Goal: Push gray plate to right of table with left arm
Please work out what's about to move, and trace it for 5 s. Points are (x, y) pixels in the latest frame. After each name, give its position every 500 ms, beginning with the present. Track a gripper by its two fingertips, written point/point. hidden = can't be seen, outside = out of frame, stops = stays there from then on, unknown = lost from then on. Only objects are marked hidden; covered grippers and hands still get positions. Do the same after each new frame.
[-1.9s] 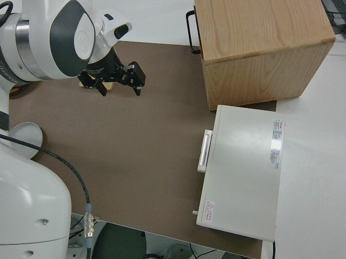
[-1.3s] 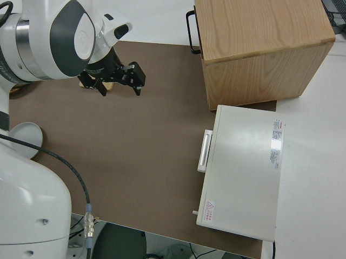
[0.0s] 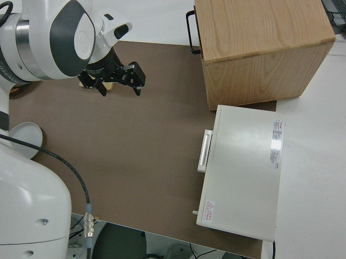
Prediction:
gray plate: (25, 141) (25, 141) (25, 141) (25, 141) (25, 141) (25, 141) (24, 141) (23, 141) (25, 143) (31, 146) (39, 148)
left gripper: outside outside outside outside outside (8, 140)/(6, 145) (8, 141)/(6, 145) (9, 142)/(7, 144) (10, 144)/(8, 146) (17, 146)/(15, 148) (24, 148)/(22, 151)

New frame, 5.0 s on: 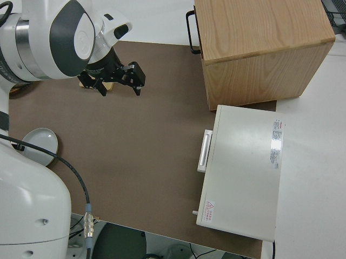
gray plate: (39, 148) (51, 151) (64, 153) (76, 156) (88, 158) (100, 161) (110, 161) (120, 162) (126, 163) stops
left gripper: (24, 148)/(22, 151) (36, 150)/(34, 153) (48, 153)/(46, 156) (59, 155)/(58, 158) (71, 157)/(69, 161) (83, 160)/(81, 163) (93, 160)/(91, 164) (104, 161)/(101, 165) (111, 162)/(108, 166) (114, 162)/(110, 168) (119, 162)/(99, 170)

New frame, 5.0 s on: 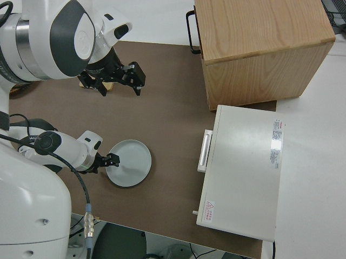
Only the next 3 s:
left gripper: (119, 162)/(99, 170) (108, 148)/(85, 156) (86, 130)/(61, 137) (45, 107)/(24, 114) (21, 93)/(2, 99) outside outside

